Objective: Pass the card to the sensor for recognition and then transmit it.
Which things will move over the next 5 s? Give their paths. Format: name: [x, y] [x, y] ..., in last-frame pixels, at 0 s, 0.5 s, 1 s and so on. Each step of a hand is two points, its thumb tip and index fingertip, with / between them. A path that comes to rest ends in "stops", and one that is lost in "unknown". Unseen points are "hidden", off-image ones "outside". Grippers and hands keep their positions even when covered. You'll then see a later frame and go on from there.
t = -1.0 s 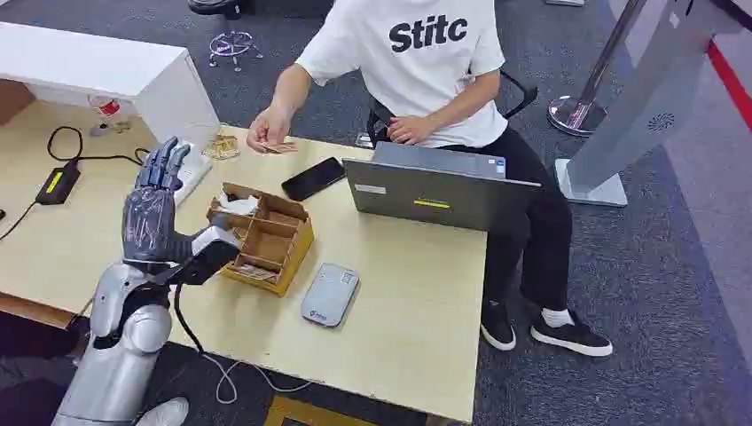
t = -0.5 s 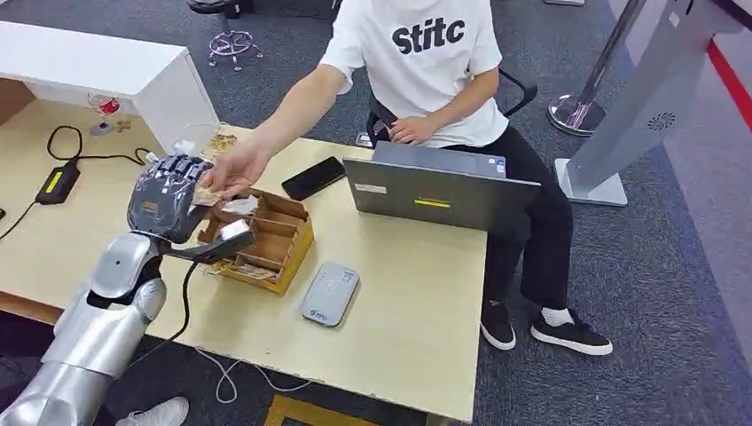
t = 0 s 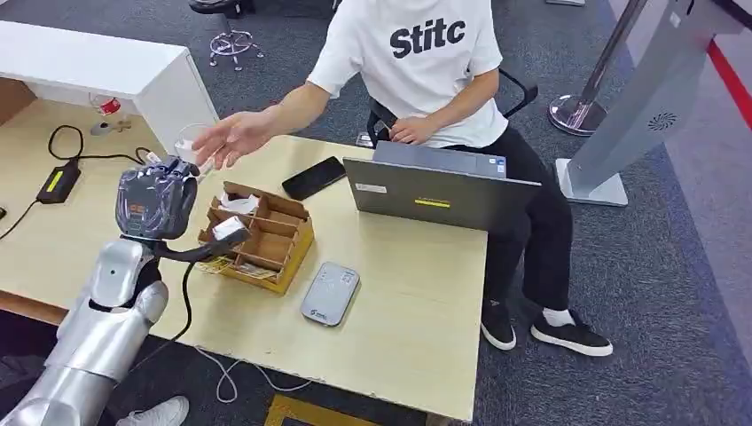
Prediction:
tan card: [197, 173] hidden hidden hidden hidden hidden hidden [243, 164] [323, 164] stops
robot hand: [193, 181]/[195, 169] [248, 215]/[253, 198] [318, 241]/[323, 229] [335, 275]/[340, 262] [330, 282]/[335, 271] [299, 250]/[301, 233] [268, 217]/[267, 196] [237, 185]/[234, 159] [300, 262]/[309, 201] [301, 305]/[325, 252] [253, 311]/[263, 252]
human hand on the left: [195, 145]/[197, 161] [431, 146]/[445, 160] [436, 145]/[450, 159] [436, 144]/[450, 157] [434, 144]/[448, 157] [371, 149]/[375, 157] [309, 155]/[303, 157] [247, 161]/[230, 158] [331, 142]/[340, 140] [475, 58]/[491, 56] [445, 112]/[458, 128]

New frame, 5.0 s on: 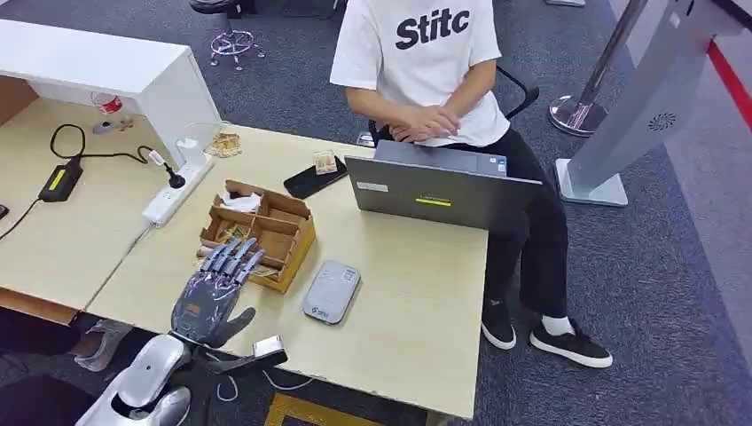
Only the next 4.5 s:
yellow cardboard organizer: [256, 238] [256, 238] [256, 238] [256, 238] [256, 238] [257, 239] [257, 242] [256, 244] [254, 254] [254, 258]
pale card: hidden hidden hidden hidden hidden hidden [240, 253] [217, 208] [217, 194] [280, 164]
robot hand: [253, 311]/[263, 252] [249, 302]/[255, 243] [248, 291]/[254, 231] [246, 287]/[251, 227] [248, 282]/[254, 228] [244, 269]/[249, 259] [234, 252]/[237, 238] [206, 206]/[209, 192] [199, 191]/[202, 177] [200, 198]/[194, 154]
human hand on the left: [445, 112]/[458, 128] [444, 132]/[455, 149] [441, 140]/[452, 158] [439, 139]/[451, 155] [438, 140]/[448, 158] [442, 141]/[452, 159] [443, 141]/[455, 159] [297, 140]/[278, 152] [239, 170]/[225, 172] [271, 160]/[262, 163]

